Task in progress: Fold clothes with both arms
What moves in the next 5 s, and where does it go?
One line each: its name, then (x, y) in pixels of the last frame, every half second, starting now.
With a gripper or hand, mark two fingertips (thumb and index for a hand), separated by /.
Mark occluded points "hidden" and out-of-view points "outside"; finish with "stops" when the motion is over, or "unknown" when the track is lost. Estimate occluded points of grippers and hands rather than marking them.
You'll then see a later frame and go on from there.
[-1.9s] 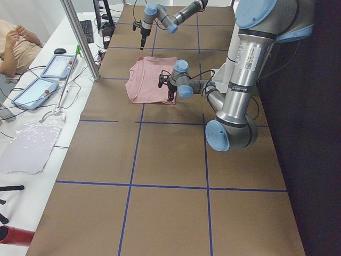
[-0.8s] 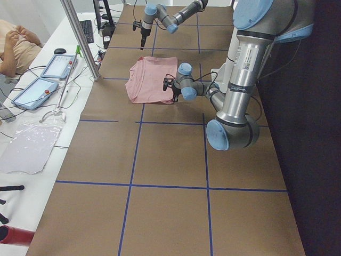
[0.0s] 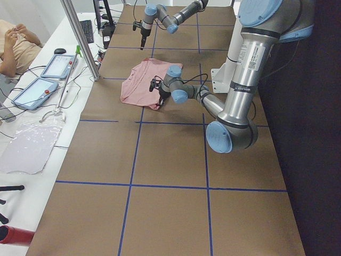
pink T-shirt: (149, 84) (141, 94) (135, 99) (132, 102) (131, 103) (131, 103) (131, 103) (131, 103) (131, 103) (136, 101) (143, 96)
human hand on the left: (12, 33)/(15, 30) (4, 30)/(7, 27) (1, 28)/(3, 26) outside outside outside outside outside outside outside outside
human hand on the right: (16, 30)/(13, 29) (16, 26)/(12, 24) (16, 26)/(11, 23) (16, 26)/(12, 23) (16, 27)/(13, 24) (17, 28)/(13, 26) stops
robot's left gripper: (155, 108)/(155, 107) (123, 117)/(123, 117) (102, 123)/(102, 123) (100, 123)/(106, 117) (102, 121)/(109, 112) stops
robot's right gripper: (142, 52)/(143, 46) (142, 52)/(143, 46) (142, 53)/(144, 47) (143, 62)/(146, 57) (142, 76)/(146, 71) (146, 84)/(149, 79) (148, 84)/(150, 81) (149, 85)/(151, 81) (151, 85)/(152, 83) (152, 83)/(152, 83) (157, 76)/(157, 76)

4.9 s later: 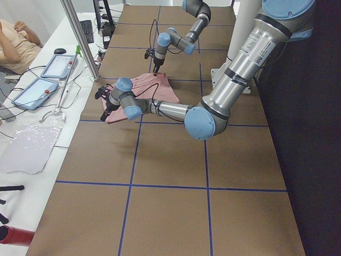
pink T-shirt: (141, 97) (148, 92) (154, 87) (161, 83) stops
robot's left gripper: (103, 120)/(110, 111) (103, 119)/(111, 109) (106, 114)/(114, 105) (138, 98)/(142, 87) (175, 91)/(175, 80) (189, 95)/(188, 87) (194, 98)/(193, 90) (195, 99)/(194, 92) (195, 100)/(194, 93) (195, 100)/(194, 94) (195, 96)/(195, 96)
robot's right gripper: (155, 78)/(155, 78) (171, 70)/(171, 70) (183, 69)/(183, 69) stops

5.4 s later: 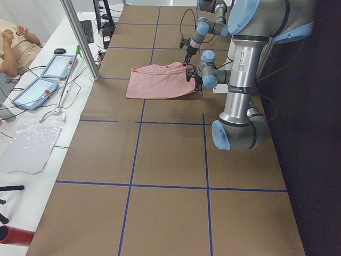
pink T-shirt: (161, 82) (166, 81) (171, 81) (168, 82) (164, 84) (161, 84) stops
human hand on the left: (10, 34)/(13, 32) (11, 34)/(14, 32) (12, 34)/(14, 32) (12, 33)/(15, 31) (12, 33)/(15, 30) (12, 33)/(15, 30) (12, 34)/(15, 32) (13, 36)/(16, 33) (14, 36)/(17, 34) (15, 36)/(20, 34) (16, 35)/(20, 33)
human hand on the right: (17, 33)/(15, 30) (16, 28)/(12, 25) (15, 24)/(10, 20) (14, 25)/(9, 21) (13, 25)/(9, 21) (13, 23)/(9, 18) (17, 27)/(14, 22) (21, 31)/(19, 27) (22, 32)/(20, 28) (18, 29)/(15, 26) (17, 29)/(15, 25)
robot's left gripper: (196, 89)/(196, 89) (203, 73)/(203, 73) (202, 72)/(202, 72) (184, 74)/(184, 74) (167, 78)/(167, 78) (143, 90)/(144, 89) (132, 98)/(136, 89) (134, 97)/(139, 87) (135, 103)/(143, 94) (130, 124)/(141, 114) (130, 155)/(139, 141)
robot's right gripper: (184, 67)/(184, 66) (189, 58)/(189, 58) (191, 60)/(191, 59) (182, 62)/(182, 62) (170, 63)/(171, 63) (153, 70)/(153, 69) (142, 67)/(144, 60) (141, 61)/(143, 54) (143, 42)/(142, 36) (149, 24)/(147, 19) (159, 17)/(158, 13)

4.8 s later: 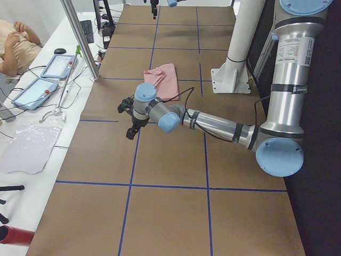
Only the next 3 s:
human hand on the left: (16, 36)/(20, 34) (16, 35)/(19, 32) (15, 34)/(18, 31) (14, 33)/(18, 31) (14, 33)/(18, 30) (14, 33)/(17, 29) (13, 33)/(15, 29)
robot's left gripper: (132, 139)/(142, 128) (132, 170)/(140, 154) (140, 188)/(146, 169) (140, 186)/(147, 167) (139, 182)/(146, 164) (141, 184)/(148, 165) (143, 185)/(149, 166)
robot's right gripper: (155, 21)/(154, 16) (162, 12)/(162, 8) (168, 7)/(168, 2) (170, 7)/(170, 3) (170, 7)/(170, 3) (170, 7)/(169, 3) (168, 5)/(168, 0)

